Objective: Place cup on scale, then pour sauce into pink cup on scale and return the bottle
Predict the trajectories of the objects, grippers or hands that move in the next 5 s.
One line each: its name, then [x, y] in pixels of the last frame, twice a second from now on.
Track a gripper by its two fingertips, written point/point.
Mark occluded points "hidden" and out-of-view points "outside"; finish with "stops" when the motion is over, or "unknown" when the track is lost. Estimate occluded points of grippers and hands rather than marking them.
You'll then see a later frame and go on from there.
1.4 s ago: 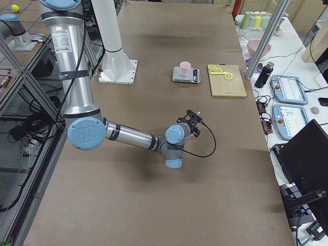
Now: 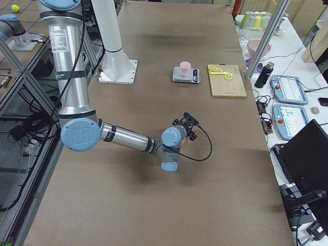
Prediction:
robot's right gripper: [183, 123]/[194, 132] [179, 124]/[190, 134] [174, 128]/[185, 138] [173, 133]/[183, 145] [181, 140]/[189, 155] [190, 150]/[195, 167] [195, 166]/[197, 184] [201, 166]/[203, 185] [204, 150]/[206, 169] [202, 148]/[204, 167] [196, 156]/[197, 175]

